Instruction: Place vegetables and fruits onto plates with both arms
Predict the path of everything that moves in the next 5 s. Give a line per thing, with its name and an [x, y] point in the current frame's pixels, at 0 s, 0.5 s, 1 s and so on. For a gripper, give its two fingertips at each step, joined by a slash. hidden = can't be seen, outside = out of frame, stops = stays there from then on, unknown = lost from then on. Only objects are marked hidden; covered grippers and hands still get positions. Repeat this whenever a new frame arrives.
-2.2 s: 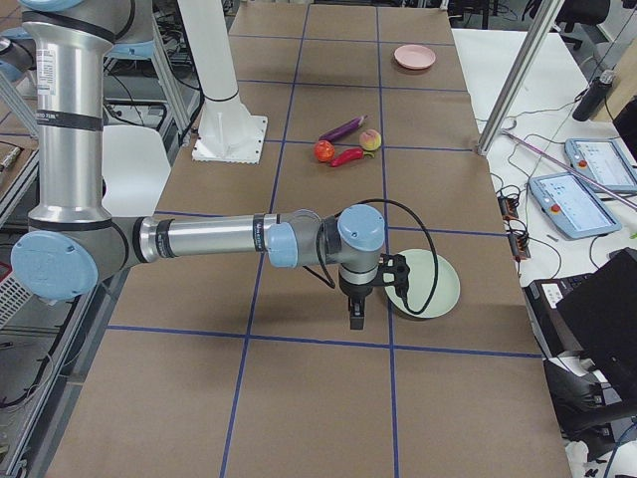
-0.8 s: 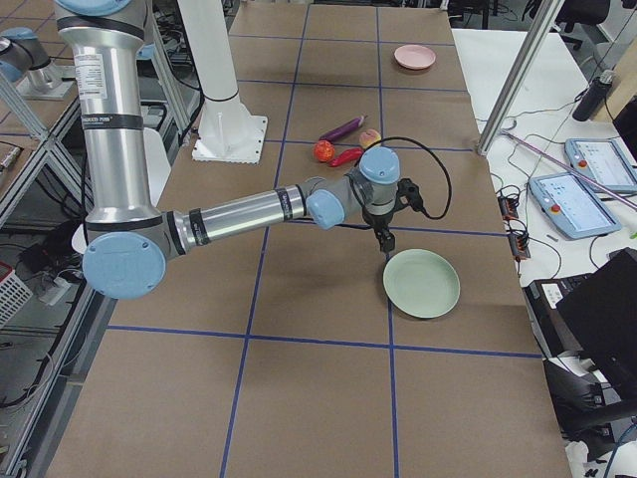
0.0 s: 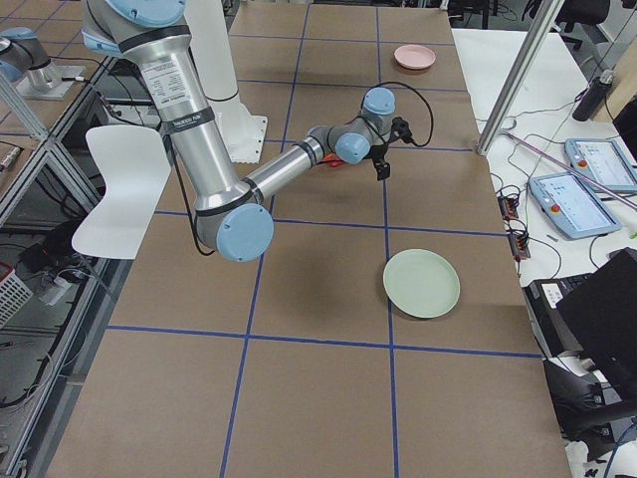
yellow-pink peach: hidden [370, 140] [370, 140] [370, 140] [370, 140] [370, 140] [385, 141] [410, 158] [431, 211] [425, 246] [420, 282]
robot's right gripper: [368, 160]/[380, 180] [371, 139]/[381, 155] [370, 126]/[379, 140] [370, 128]/[379, 140] [367, 134]/[377, 145] [367, 137]/[375, 147] [378, 131]/[386, 141] [406, 149]/[420, 161] [423, 215]/[444, 228] [414, 271]/[436, 286] [410, 280]/[431, 296]

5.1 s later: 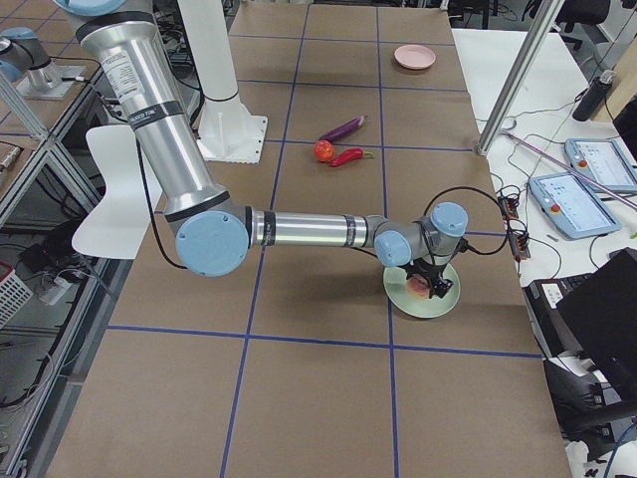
yellow-pink peach: [419, 286] [411, 284] [403, 282] stops
round red fruit: [323, 151] [323, 151] [323, 151] [323, 151] [323, 151] [323, 151] [323, 151] [323, 151] [323, 151] [331, 151] [363, 150]
robot's right gripper: [410, 279]/[430, 295] [404, 279]/[425, 296] [411, 241]/[432, 262] [399, 175]/[415, 196] [375, 137]/[385, 156] [344, 133]/[351, 148] [327, 137]/[331, 150] [322, 139]/[326, 151] [321, 144]/[327, 156] [324, 143]/[329, 153] [358, 140]/[366, 152]

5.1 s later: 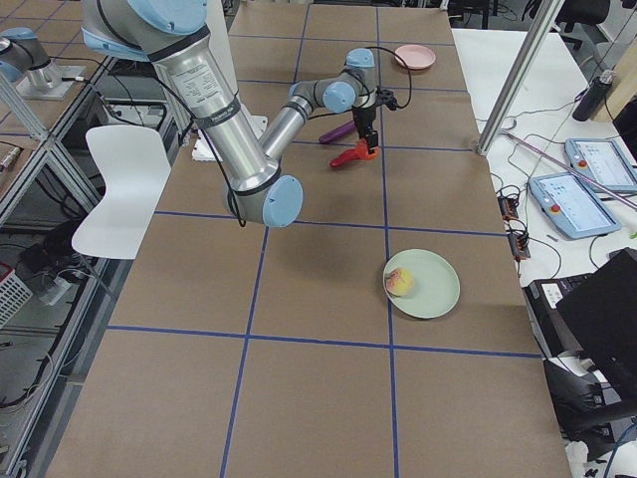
round red fruit: [366, 149] [401, 194] [435, 238] [429, 250] [422, 262] [419, 266] stops
purple eggplant: [342, 129] [342, 129] [342, 129] [342, 129] [342, 129] [342, 129] [342, 129] [342, 129] [342, 129] [344, 127] [351, 116]
robot's left gripper: outside outside outside outside outside outside [367, 27]/[364, 33] [351, 72]/[356, 80] [339, 107]/[348, 118] [335, 129]/[344, 141] [339, 131]/[343, 136]
robot's right gripper: [364, 143]/[372, 154] [411, 185]/[423, 199] [429, 230]/[445, 245] [418, 248]/[435, 268] [424, 237]/[437, 261] [407, 266]/[415, 297] [360, 279]/[363, 312] [354, 283]/[356, 317] stops

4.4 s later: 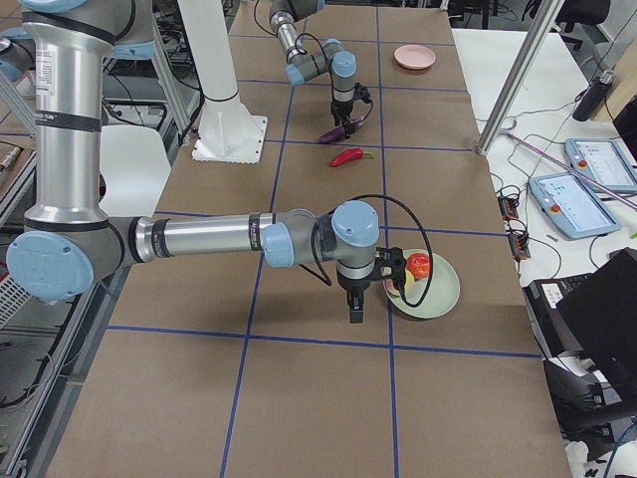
purple eggplant: [342, 129] [349, 119] [366, 97] [401, 54] [409, 53] [415, 54] stops
robot's left gripper: [337, 126]/[346, 138] [337, 133]/[342, 139] [357, 101]/[360, 107] [392, 57]/[391, 63] [411, 46]/[408, 51] [412, 48]/[408, 55] [415, 45]/[412, 56] [403, 60]/[404, 70] [371, 106]/[377, 117] [352, 140]/[359, 152] [346, 150]/[351, 162]

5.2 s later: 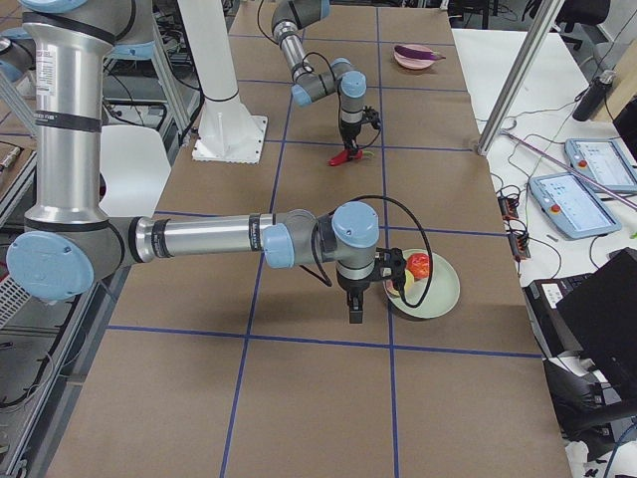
red chili pepper: [348, 155] [366, 136] [389, 106] [415, 70] [416, 65] stops
robot's left gripper: [346, 153]/[349, 161] [360, 138]/[362, 143] [394, 105]/[394, 110] [417, 68]/[415, 73] [423, 53]/[421, 57] [423, 46]/[418, 57] [412, 34]/[406, 46] [398, 9]/[395, 15] outside/[380, 5] outside outside

